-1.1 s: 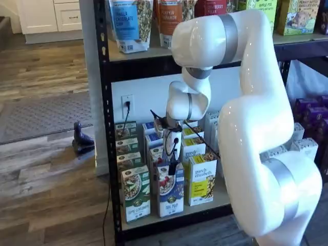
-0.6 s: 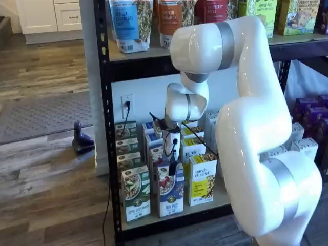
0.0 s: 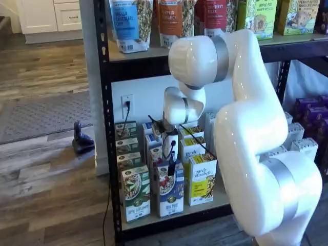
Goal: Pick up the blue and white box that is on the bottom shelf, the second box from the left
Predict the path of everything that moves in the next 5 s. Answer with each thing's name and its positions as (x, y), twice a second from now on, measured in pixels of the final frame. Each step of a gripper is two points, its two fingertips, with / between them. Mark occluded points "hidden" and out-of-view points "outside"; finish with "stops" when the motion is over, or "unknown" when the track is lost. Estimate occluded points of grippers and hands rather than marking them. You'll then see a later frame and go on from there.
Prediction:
blue and white Flax Plus box: (170, 190) (170, 190) (170, 190) (170, 190) (170, 190) (170, 190) (170, 189) (171, 189) (173, 190) (175, 192) (180, 187)
robot gripper: (171, 175)/(167, 163) (171, 178)/(167, 167) (172, 182)/(168, 170) (173, 184)/(169, 172) (171, 185)/(168, 174) (170, 186)/(167, 175) (169, 186)/(166, 178) (170, 186)/(167, 178) (172, 187)/(169, 179) (174, 188)/(171, 180) (179, 183)/(176, 175)

